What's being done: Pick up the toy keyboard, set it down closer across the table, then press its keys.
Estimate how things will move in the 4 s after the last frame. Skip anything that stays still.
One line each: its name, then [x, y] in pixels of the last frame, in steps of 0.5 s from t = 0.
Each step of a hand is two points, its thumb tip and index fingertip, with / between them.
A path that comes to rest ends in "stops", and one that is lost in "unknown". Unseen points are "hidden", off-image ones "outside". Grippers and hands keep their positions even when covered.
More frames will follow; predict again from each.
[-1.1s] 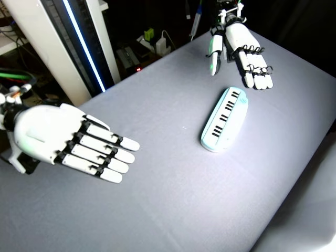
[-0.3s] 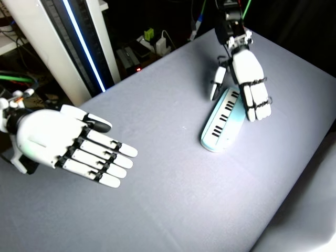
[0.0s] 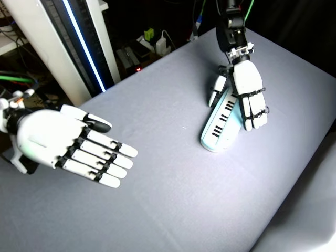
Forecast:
light blue toy keyboard: [225, 120] [226, 120] [228, 122] [211, 118] [166, 134] [162, 142] [158, 149] [156, 152] [155, 153]
left robot hand: [110, 128]/[136, 154] [110, 129]/[136, 155] [109, 130]/[134, 155] [109, 128]/[135, 153] [109, 107]/[137, 127] [110, 106]/[139, 124] [110, 104]/[140, 122] [121, 115]/[152, 132] [128, 122]/[159, 140]
right robot hand: [210, 106]/[248, 130] [211, 108]/[248, 132] [214, 110]/[248, 131] [201, 104]/[228, 129] [167, 115]/[179, 149] [176, 112]/[196, 143] [184, 108]/[213, 138] [207, 93]/[244, 111] [218, 83]/[260, 92]

